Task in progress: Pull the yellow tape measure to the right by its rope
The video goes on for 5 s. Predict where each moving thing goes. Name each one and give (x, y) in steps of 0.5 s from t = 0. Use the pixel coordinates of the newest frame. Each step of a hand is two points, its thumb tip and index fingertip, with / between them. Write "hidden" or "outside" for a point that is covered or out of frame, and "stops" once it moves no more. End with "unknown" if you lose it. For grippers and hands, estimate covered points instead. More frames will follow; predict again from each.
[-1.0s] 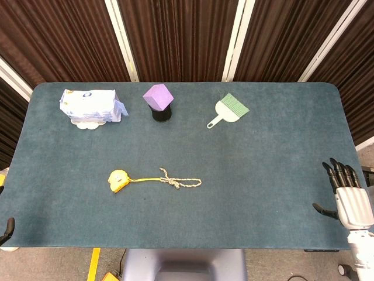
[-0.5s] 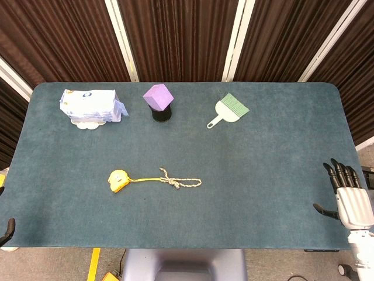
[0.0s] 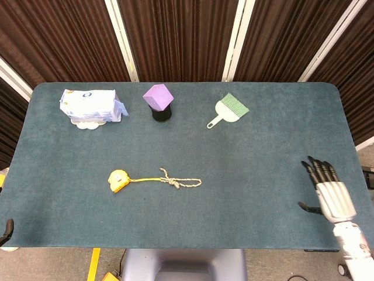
left robot hand: (11, 220)/(1, 188) (9, 221)/(0, 190) (3, 222)/(0, 191) (0, 223)/(0, 192) (0, 223)/(0, 193) outside outside outside outside outside outside
right robot hand: (299, 203)/(303, 162) (250, 196)/(238, 161) (214, 193)/(204, 169) (203, 195)/(195, 179) (203, 190)/(197, 179) (200, 187)/(196, 180) (198, 186)/(195, 181) (199, 186)/(196, 182) (199, 187)/(197, 183) (201, 185)/(199, 182) (210, 181)/(208, 178)

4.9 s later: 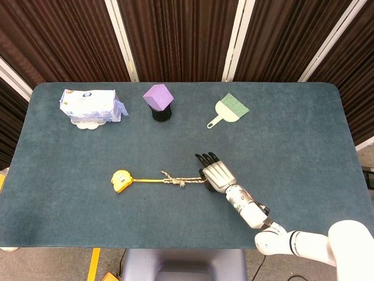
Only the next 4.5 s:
yellow tape measure: (122, 181) (141, 181) (169, 180) (204, 179) (231, 179) (246, 179) (249, 179) stops
knotted beige rope: (183, 180) (201, 175) (230, 170) (266, 170) (295, 170) (311, 170) (309, 178) stops
right robot hand: (206, 182)/(204, 179) (225, 175)/(223, 172) (255, 169)/(254, 166) (292, 169)/(291, 166) (321, 170)/(320, 166) (337, 169)/(338, 165) (313, 161)/(310, 152) (270, 170)/(268, 136) (300, 193)/(307, 153) (318, 202)/(327, 163)

